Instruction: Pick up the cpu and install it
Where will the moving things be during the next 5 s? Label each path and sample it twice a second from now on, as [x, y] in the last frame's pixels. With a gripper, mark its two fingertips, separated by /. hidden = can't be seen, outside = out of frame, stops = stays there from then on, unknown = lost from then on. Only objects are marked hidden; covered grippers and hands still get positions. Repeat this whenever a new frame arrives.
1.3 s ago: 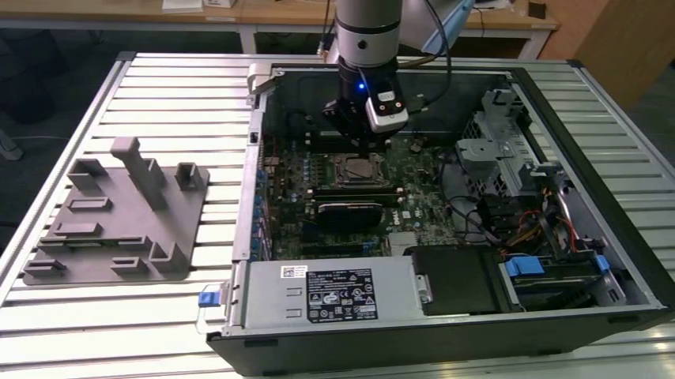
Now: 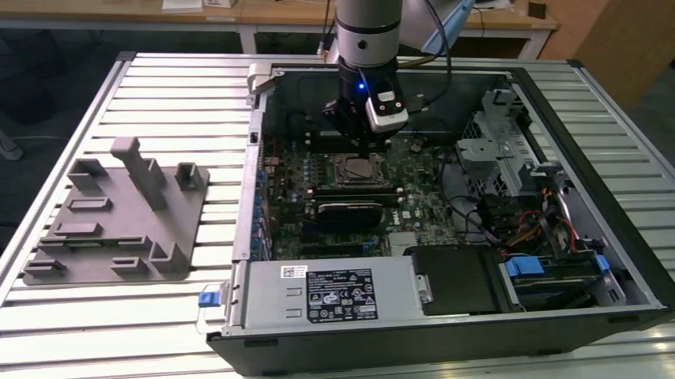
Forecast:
gripper: [364, 155]/[363, 155] [364, 154]/[363, 154] [364, 153]/[364, 153] [364, 154]/[364, 154] [365, 158]/[365, 158] [366, 162]/[366, 162] [367, 167]/[366, 167] stops

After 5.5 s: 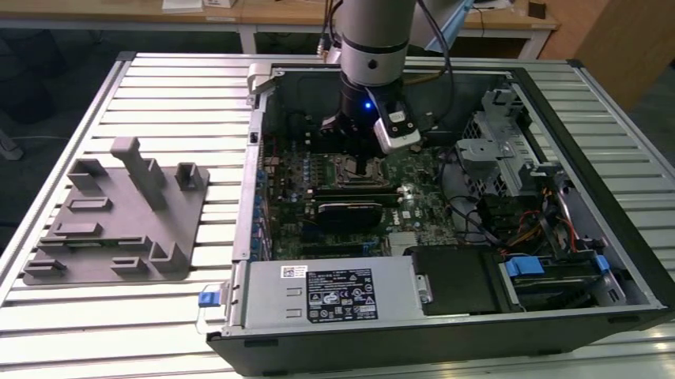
gripper: [360, 171]/[360, 171] [360, 171]/[359, 171] [360, 173]/[360, 173] [359, 174]/[359, 174] [356, 173]/[355, 173] [353, 176]/[352, 176] [351, 178]/[350, 178] [348, 179]/[347, 179] [344, 181]/[344, 181] stops

